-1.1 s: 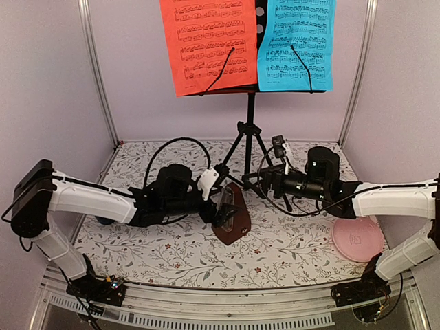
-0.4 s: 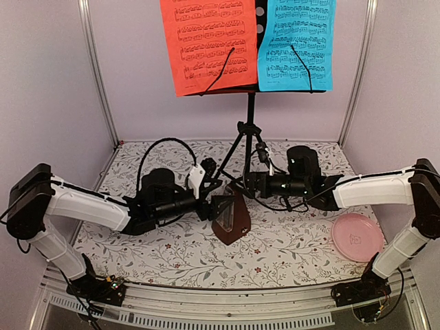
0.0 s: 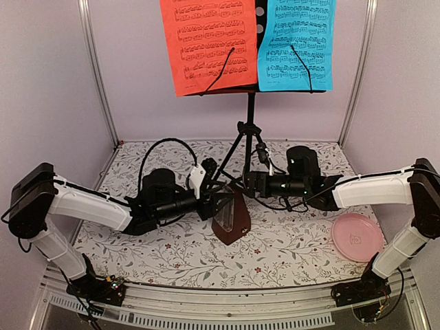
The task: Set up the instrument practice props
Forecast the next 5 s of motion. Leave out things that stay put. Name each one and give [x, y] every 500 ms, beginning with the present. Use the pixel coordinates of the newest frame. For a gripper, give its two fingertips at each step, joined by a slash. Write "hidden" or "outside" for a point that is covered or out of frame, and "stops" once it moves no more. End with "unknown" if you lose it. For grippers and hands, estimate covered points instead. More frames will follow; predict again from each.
clear plastic metronome cover: [225, 209] [223, 211] [221, 213] [207, 212] [175, 206] [164, 210] [162, 214] [162, 214] [162, 214] hidden hidden
robot's left gripper: [224, 184]/[233, 195] [223, 187]/[229, 195] [218, 189]/[224, 198] [204, 186]/[210, 195] [165, 187]/[173, 189] [162, 194]/[170, 195] [163, 194]/[173, 195] [183, 202]/[192, 211] [219, 200]/[222, 204] [226, 199]/[226, 200] [228, 200]/[228, 200]
robot's right gripper: [232, 183]/[246, 183] [232, 184]/[245, 184] [232, 182]/[245, 182] [232, 181]/[246, 181] [232, 183]/[246, 181] [229, 185]/[244, 182] [233, 184]/[247, 180] [234, 194]/[246, 189] [235, 192]/[244, 188] [234, 187]/[242, 183] [234, 187]/[240, 184]

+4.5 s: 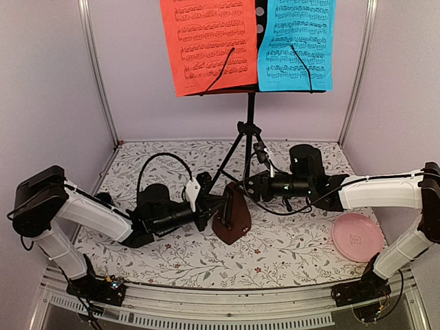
robot's left gripper: [226, 199]/[227, 200] [228, 199]/[228, 200] [232, 203]/[232, 204] [226, 204]/[228, 207] [221, 199]/[226, 205] [218, 194]/[230, 207] [212, 188]/[226, 197] [189, 188]/[203, 192] [162, 185]/[176, 185] [154, 178]/[168, 178] [151, 174]/[169, 175]
robot's right gripper: [234, 187]/[242, 183] [234, 187]/[239, 184] [234, 185]/[238, 183] [234, 184]/[238, 183] [234, 184]/[238, 183] [234, 184]/[238, 183] [234, 184]/[238, 183] [234, 184]/[238, 183] [234, 184]/[237, 182] [232, 187]/[239, 184] [231, 175]/[243, 168]

